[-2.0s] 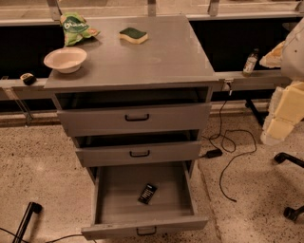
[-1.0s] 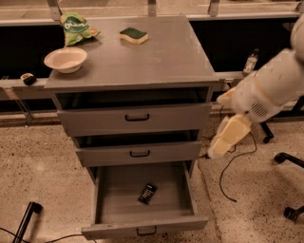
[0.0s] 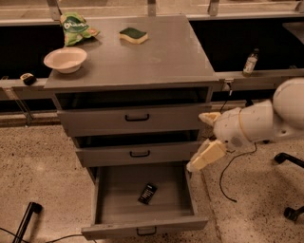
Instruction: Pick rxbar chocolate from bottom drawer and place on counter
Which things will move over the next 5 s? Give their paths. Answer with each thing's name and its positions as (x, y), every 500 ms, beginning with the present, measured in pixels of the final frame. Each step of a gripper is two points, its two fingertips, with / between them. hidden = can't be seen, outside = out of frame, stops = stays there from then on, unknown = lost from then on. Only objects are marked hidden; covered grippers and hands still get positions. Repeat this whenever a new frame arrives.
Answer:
robot gripper: (199, 116)/(189, 169) (182, 132)/(175, 185) (178, 137)/(172, 189) (169, 152)/(169, 201) (164, 163)/(165, 208) (161, 170)/(163, 213) (158, 174)/(158, 213) (158, 176)/(155, 213) (154, 178)/(149, 216) (156, 177)/(149, 213) (154, 176)/(146, 211)

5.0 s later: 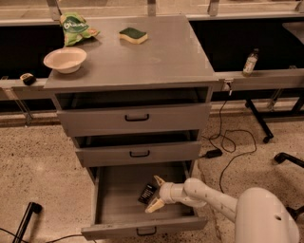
black rxbar chocolate bar: (147, 194) (147, 194) (147, 194) (147, 193) (147, 193) (147, 193) (147, 194) (149, 191) (150, 188) (151, 185) (153, 184)
robot gripper: (154, 176)/(146, 211) (150, 176)/(140, 209) (149, 177)/(138, 208) (149, 180)/(138, 206) (149, 182)/(137, 205) (147, 184)/(138, 200) (146, 185)/(139, 199) (146, 182)/(141, 197) (147, 178)/(142, 196) (147, 175)/(144, 195) (148, 173)/(146, 194)

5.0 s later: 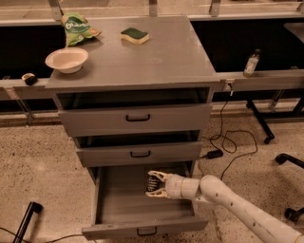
black rxbar chocolate bar: (153, 184) (159, 169) (167, 154) (173, 143) (173, 143) (175, 120) (177, 96) (182, 79) (187, 61) (172, 58) (158, 56)
robot gripper: (148, 173)/(146, 194) (154, 157)/(153, 180) (160, 141)/(161, 166) (164, 130)/(168, 157) (164, 130)/(168, 157) (165, 108)/(172, 135) (165, 84)/(176, 112) (173, 65)/(176, 90) (180, 46)/(177, 68) (167, 44)/(162, 64) (154, 42)/(148, 60)

